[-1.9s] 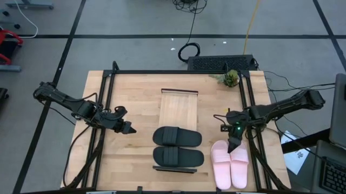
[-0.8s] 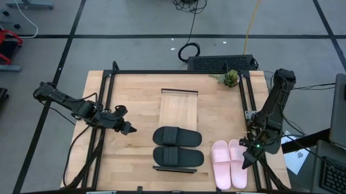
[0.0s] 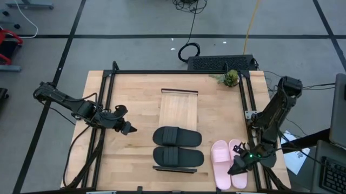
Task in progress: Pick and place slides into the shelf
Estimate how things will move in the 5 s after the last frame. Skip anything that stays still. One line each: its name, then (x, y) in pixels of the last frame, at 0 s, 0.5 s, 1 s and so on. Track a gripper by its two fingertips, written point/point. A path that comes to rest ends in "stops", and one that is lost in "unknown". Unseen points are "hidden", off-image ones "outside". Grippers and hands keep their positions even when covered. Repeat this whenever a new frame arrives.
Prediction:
robot's right gripper: (228, 175)/(231, 176) (227, 182)/(231, 183) (224, 180)/(227, 181) (223, 174)/(225, 171) (226, 169)/(230, 160) (230, 172)/(236, 163) (230, 180)/(235, 170) (232, 181)/(235, 171) (231, 184)/(233, 174) (231, 184)/(234, 173) (235, 183)/(237, 173)

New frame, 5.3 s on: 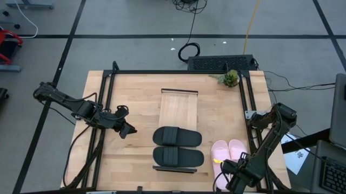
pink slide sandal: (238, 164) (238, 164) (238, 164) (238, 163) (238, 162) (237, 160) (238, 157) (241, 154) (233, 147) (218, 118) (205, 91)
robot's right gripper: (239, 180)/(242, 170) (239, 170)/(243, 161) (238, 167)/(241, 158) (240, 162)/(243, 153) (235, 155)/(239, 147) (235, 152)/(237, 147) (236, 150)/(236, 149) (240, 142)/(240, 142) (234, 138)/(234, 137) (217, 105)/(217, 105) (196, 76)/(196, 76)

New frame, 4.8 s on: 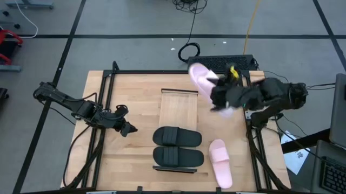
pink slide sandal: (211, 90) (195, 93) (182, 96) (177, 98) (175, 97) (176, 97) (177, 99) stops
robot's left gripper: (135, 128)/(137, 130) (137, 122)/(140, 124) (138, 121)/(140, 122) (138, 120)/(140, 122) stops
robot's right gripper: (208, 79)/(208, 79) (183, 89)/(183, 89) (173, 93)/(173, 93) (167, 99)/(167, 99) (166, 95)/(166, 94) (167, 96)/(167, 96) (168, 96)/(168, 96) stops

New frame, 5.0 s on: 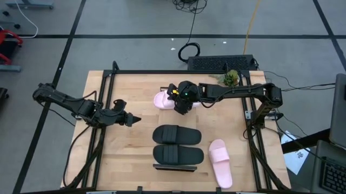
robot's right gripper: (169, 99)/(168, 98) (169, 99)/(168, 98) (169, 98)/(167, 97) (170, 97)/(167, 95) (170, 98)/(167, 95) (171, 97)/(168, 95) (171, 97)/(169, 95) (173, 96)/(170, 93) (174, 96)/(171, 94) (175, 96)/(173, 94) (180, 95)/(178, 92)

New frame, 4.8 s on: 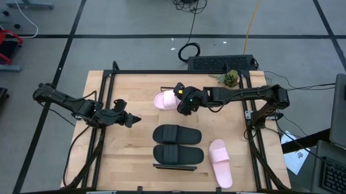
robot's right gripper: (177, 97)/(175, 95) (185, 94)/(182, 91) (212, 113)/(211, 109) (228, 165)/(225, 160) (225, 170)/(223, 166) (225, 168)/(224, 160) (224, 167)/(223, 160) (224, 164)/(224, 157) (221, 159)/(222, 153) (221, 164)/(222, 158) (221, 165)/(221, 159)

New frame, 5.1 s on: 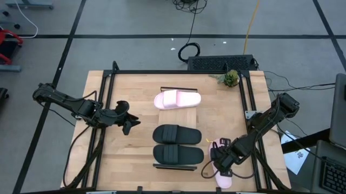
robot's right gripper: (220, 164)/(220, 158) (221, 175)/(221, 172) (222, 190)/(222, 190) (222, 189)/(222, 189) (228, 183)/(228, 183) (229, 181)/(230, 176) (230, 183)/(231, 177) (227, 187)/(227, 181) (223, 172)/(223, 166) (223, 163)/(223, 158) (223, 159)/(223, 154)

